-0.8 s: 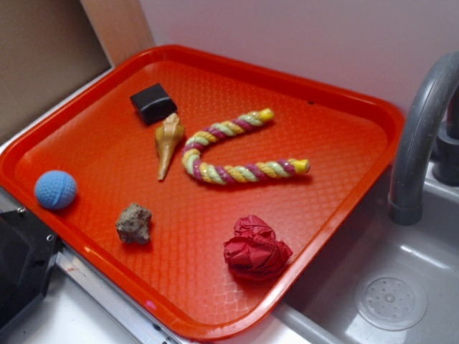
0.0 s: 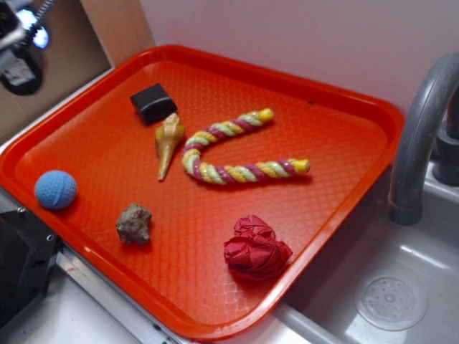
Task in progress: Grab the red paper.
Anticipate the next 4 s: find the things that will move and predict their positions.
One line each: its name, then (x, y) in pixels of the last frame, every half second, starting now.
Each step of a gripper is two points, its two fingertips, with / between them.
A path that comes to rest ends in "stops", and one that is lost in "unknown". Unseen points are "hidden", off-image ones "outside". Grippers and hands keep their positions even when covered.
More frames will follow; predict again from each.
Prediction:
crumpled red paper: (256, 249) (256, 249) (256, 249) (256, 249) (255, 254) (257, 259) (253, 258) (175, 135) (128, 62)
black robot gripper: (27, 85)/(43, 43) (90, 138)/(116, 92) (153, 191)/(189, 140) (196, 234)/(236, 183) (217, 270)/(262, 223) (230, 284)/(267, 245) (229, 282)/(260, 246) (163, 163)/(181, 122) (123, 92)/(133, 47)

